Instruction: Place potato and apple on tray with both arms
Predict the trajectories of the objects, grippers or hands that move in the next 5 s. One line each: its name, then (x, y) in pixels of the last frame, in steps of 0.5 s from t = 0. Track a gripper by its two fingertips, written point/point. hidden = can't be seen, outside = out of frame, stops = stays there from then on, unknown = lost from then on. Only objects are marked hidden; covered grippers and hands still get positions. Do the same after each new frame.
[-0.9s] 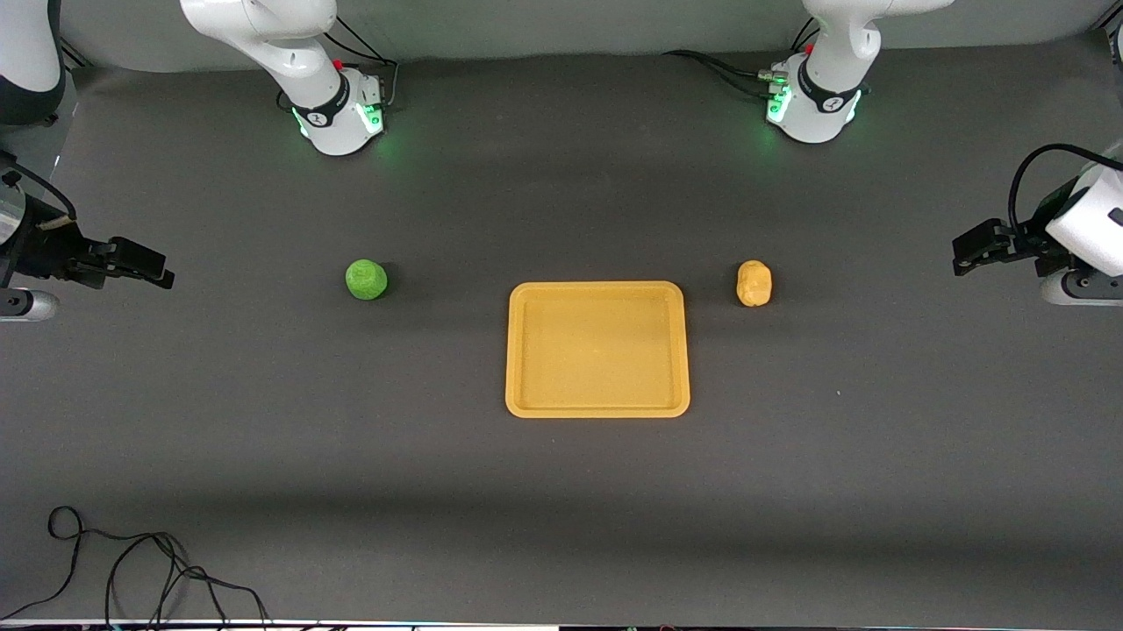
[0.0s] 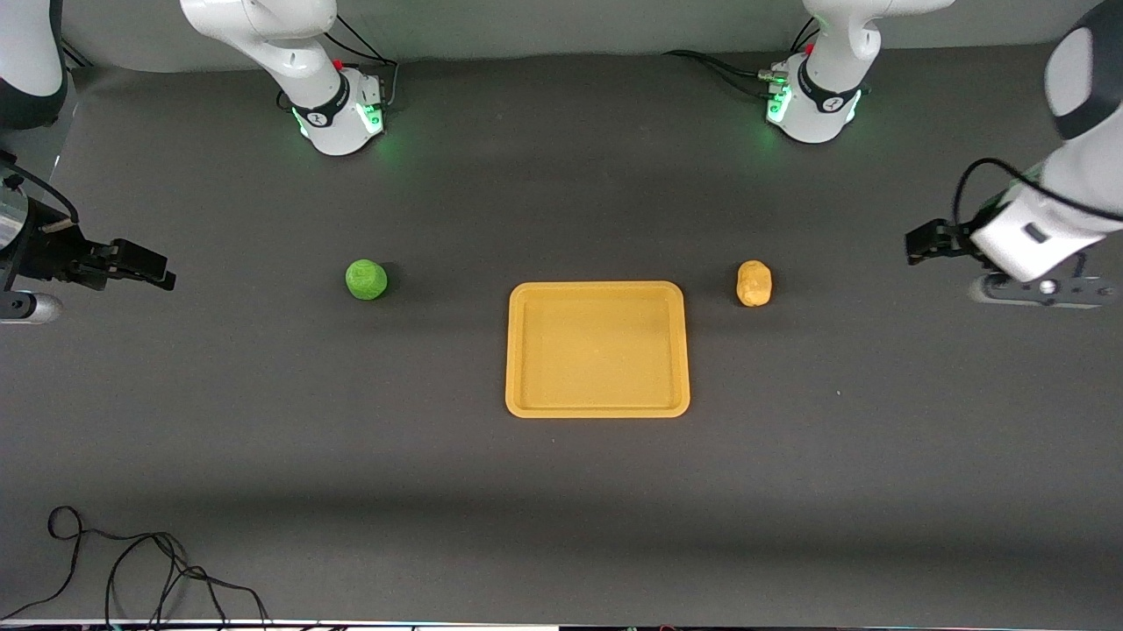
green apple: (365, 279) (365, 279) (365, 279) (365, 279) (365, 279) (365, 279) (365, 279) (365, 279) (356, 279) (316, 272) (322, 282)
yellow potato: (753, 282) (753, 282) (753, 282) (748, 280) (743, 294) (688, 324) (655, 342) stops
robot's left gripper: (912, 258)/(980, 261) (811, 269)/(866, 277) (761, 279)/(806, 285) (728, 281)/(768, 287) (730, 295)/(758, 299) (658, 330)/(688, 327) (636, 346)/(665, 342) (639, 347)/(668, 343) (638, 347)/(669, 343) (637, 352)/(680, 347) (741, 326)/(800, 320)
robot's right gripper: (108, 284)/(171, 284) (129, 285)/(192, 282) (166, 261)/(228, 257) (240, 201)/(297, 197) (262, 208)/(316, 203) (311, 262)/(358, 258) (341, 291)/(383, 288) (346, 287)/(387, 284) (345, 288)/(377, 286) (301, 276)/(340, 274) (266, 287)/(311, 283)

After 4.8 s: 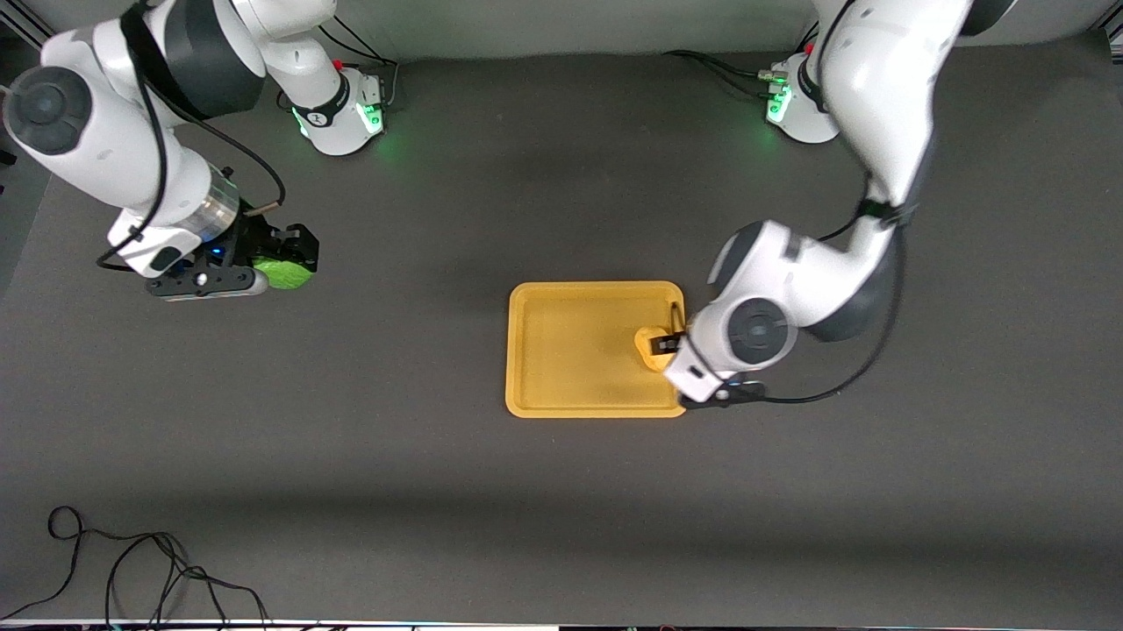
green apple: (284, 263) (363, 303) (486, 319) (587, 329) (594, 350) (590, 357) stops
robot's left gripper: (667, 345)/(718, 338) (829, 292)/(898, 289) (930, 261)/(1008, 265) (938, 244)/(1010, 247) (958, 265)/(1033, 269) (956, 270)/(1031, 274) stops
robot's right gripper: (268, 270)/(312, 267) (297, 315)/(342, 312) (474, 325)/(519, 328) (577, 322)/(616, 326) (575, 359)/(609, 363) (567, 367)/(601, 371) (554, 347)/(605, 355) (491, 278)/(554, 288) (267, 304)/(337, 306) (114, 284)/(183, 285) (79, 285)/(146, 286)

